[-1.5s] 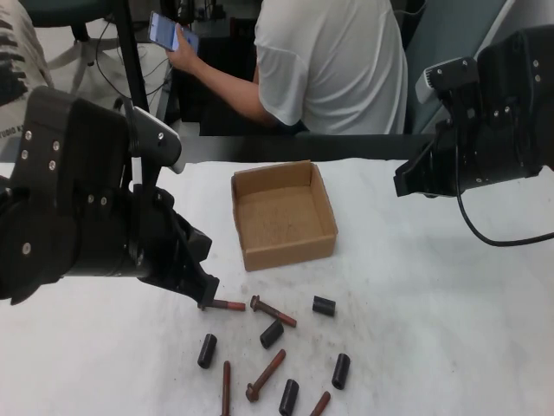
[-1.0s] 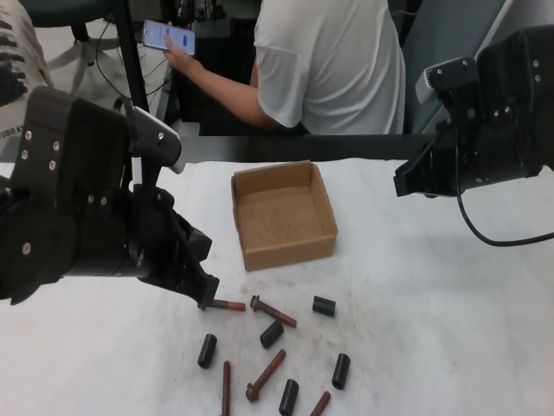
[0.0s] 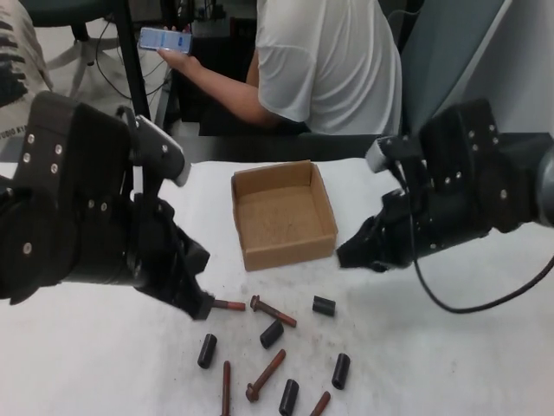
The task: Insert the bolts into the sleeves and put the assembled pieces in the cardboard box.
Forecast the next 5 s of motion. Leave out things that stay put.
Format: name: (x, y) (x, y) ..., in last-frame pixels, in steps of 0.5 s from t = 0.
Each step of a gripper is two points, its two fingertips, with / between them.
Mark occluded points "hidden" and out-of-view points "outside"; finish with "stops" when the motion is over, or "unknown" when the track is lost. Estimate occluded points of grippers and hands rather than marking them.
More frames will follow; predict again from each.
black cylindrical sleeve: (324, 306) (324, 306) (324, 306) (324, 306) (324, 306) (324, 306) (324, 306) (324, 306) hidden hidden (326, 268)
left gripper: (205, 264)/(206, 257) (213, 293)/(214, 286) (221, 322)/(222, 315) (216, 317)/(218, 310) (213, 308)/(216, 301) (212, 315)/(215, 308) (211, 322)/(214, 315) (212, 322)/(214, 315) stops
right gripper: (339, 261)/(340, 254) (338, 257)/(339, 250) (337, 253)/(338, 246) (334, 310)/(336, 302) (335, 337)/(334, 329) (336, 314)/(336, 306) (336, 292)/(336, 281) (330, 312)/(331, 286) (315, 319)/(318, 290) (310, 251)/(312, 231) (328, 246)/(330, 224)

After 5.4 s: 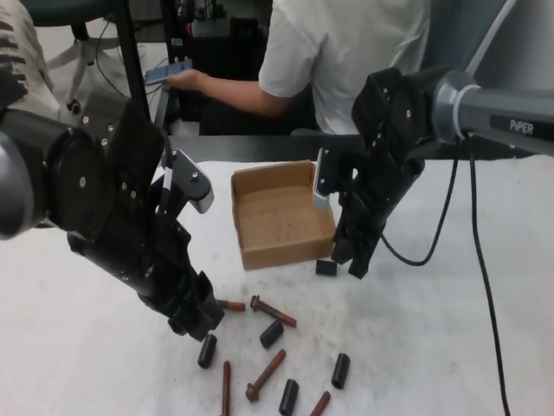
black cylindrical sleeve: (326, 268) (326, 268) (324, 267) (323, 266) (323, 267) (309, 276) (311, 214) (324, 148) (332, 125) (330, 111) (330, 110)
left gripper: (217, 320)/(220, 313) (217, 320)/(220, 313) (217, 320)/(219, 313) (217, 321)/(219, 314) (216, 321)/(219, 314) (216, 320)/(219, 313) (234, 305)/(236, 297) (240, 316)/(242, 308) (216, 332)/(218, 325) (186, 312)/(189, 306) (209, 314)/(213, 308)
right gripper: (338, 260)/(340, 237) (333, 265)/(335, 243) (334, 269)/(335, 249) (335, 273)/(336, 255) (335, 276)/(336, 262) (322, 285)/(324, 271) (322, 230)/(322, 218) (333, 171)/(332, 160) (340, 150)/(340, 141) (338, 137)/(339, 129) (338, 136)/(339, 128)

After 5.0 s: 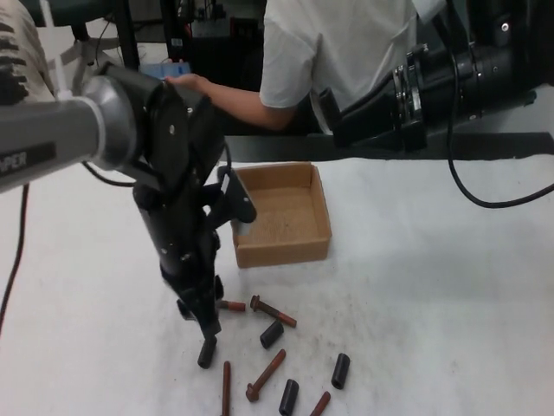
black cylindrical sleeve: (330, 110) (330, 110) (329, 109) (329, 108) (329, 108) (328, 108) (328, 108) (328, 108) (329, 105) (331, 98) (332, 95)
rusty bolt: (221, 304) (221, 304) (221, 304) (221, 304) (221, 304) (221, 304) (218, 300) (214, 280) (204, 287) (174, 326) (175, 325)
left gripper: (209, 315)/(213, 309) (215, 310)/(217, 293) (216, 315)/(221, 281) (203, 311)/(209, 279) (206, 320)/(211, 290) (211, 318)/(215, 292) (213, 309)/(213, 293) (215, 285)/(209, 279) (208, 294)/(200, 290) (174, 333)/(168, 326) (178, 330)/(170, 326)
right gripper: (338, 136)/(339, 128) (338, 136)/(339, 128) (337, 136)/(338, 128) (336, 135)/(338, 127) (336, 135)/(338, 127) (336, 135)/(338, 127) (336, 135)/(338, 127) (336, 135)/(338, 127) (336, 132)/(338, 124) (338, 126)/(340, 119) (338, 124)/(340, 116)

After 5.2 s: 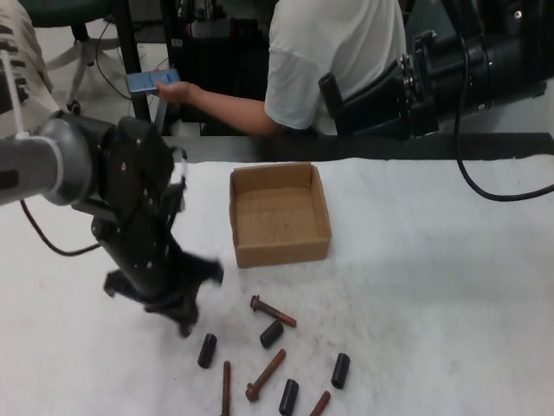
black cylindrical sleeve: (332, 95) (332, 95) (334, 84) (336, 79) (336, 79) (335, 76) (335, 73) stops
rusty bolt: (186, 311) (187, 267) (184, 291) (188, 293) (190, 296) stops
left gripper: (192, 316)/(183, 315) (190, 280)/(197, 271) (187, 302)/(193, 288) (191, 283)/(190, 271) (194, 249)/(183, 245) (186, 269)/(180, 252) (176, 307)/(183, 272) (176, 310)/(186, 272) (179, 297)/(188, 264) (188, 308)/(197, 281) (187, 314)/(197, 288)
right gripper: (338, 124)/(340, 116) (338, 124)/(340, 116) (341, 114)/(343, 106) (342, 109)/(344, 101) (342, 109)/(344, 101) (341, 107)/(343, 99) (341, 104)/(343, 96) stops

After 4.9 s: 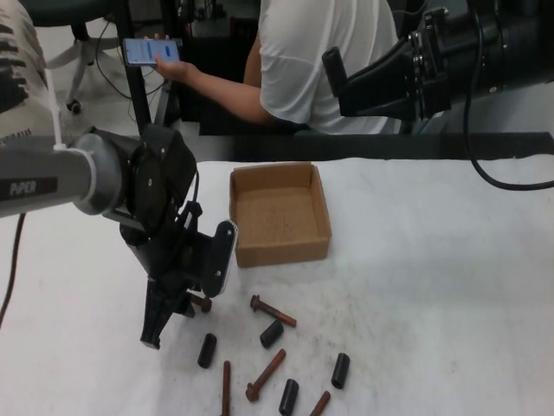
black cylindrical sleeve: (334, 71) (334, 71) (334, 71) (334, 64) (333, 52) (323, 94) (306, 171) (293, 179) (280, 169) (267, 160) (264, 158)
rusty bolt: (191, 298) (191, 298) (189, 298) (192, 252) (222, 143) (236, 81) (238, 51) (239, 54) (239, 66) (240, 77) (242, 84)
left gripper: (187, 315)/(197, 288) (187, 313)/(197, 289) (191, 310)/(196, 294) (197, 256)/(196, 246) (227, 139)/(225, 131) (239, 71)/(236, 68) (240, 35)/(236, 39) (241, 37)/(237, 42) (242, 50)/(237, 54) (244, 62)/(238, 66) (247, 69)/(241, 73)
right gripper: (340, 102)/(342, 94) (340, 102)/(342, 94) (340, 102)/(342, 94) (339, 96)/(341, 89) (338, 85)/(340, 77) (328, 125)/(330, 117) (311, 199)/(312, 190) (296, 207)/(298, 198) (282, 199)/(285, 190) (269, 191)/(271, 182) (266, 189)/(268, 180)

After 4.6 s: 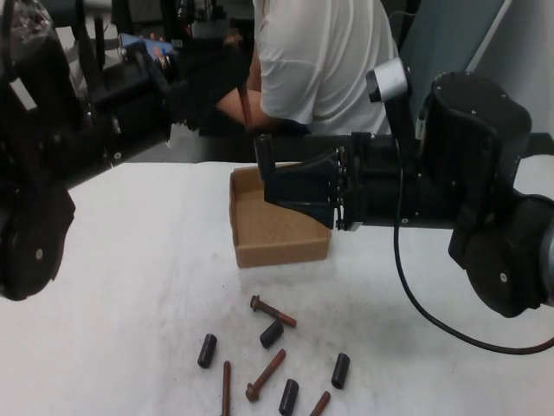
black cylindrical sleeve: (265, 158) (264, 158) (263, 159) (261, 159) (262, 146) (264, 125) (265, 132) (265, 137) (264, 140) (263, 145) (261, 152)
rusty bolt: (240, 80) (243, 85) (246, 91) (248, 96) (248, 84) (252, 73) (257, 97) (260, 104) (260, 111) (258, 116) (249, 127)
left gripper: (244, 64)/(238, 68) (248, 70)/(241, 74) (251, 76)/(244, 79) (255, 81)/(248, 84) (252, 68)/(246, 72) (257, 56)/(250, 61) (265, 80)/(257, 83) (271, 88)/(261, 92) (274, 95)/(263, 98) (273, 101)/(262, 103) (258, 119)/(249, 119)
right gripper: (266, 189)/(268, 180) (266, 189)/(268, 180) (266, 188)/(268, 180) (266, 188)/(268, 179) (266, 174)/(268, 167) (266, 156)/(268, 149) (265, 164)/(268, 156) (265, 168)/(267, 161) (265, 171)/(267, 164) (265, 174)/(267, 166) (264, 179)/(267, 171)

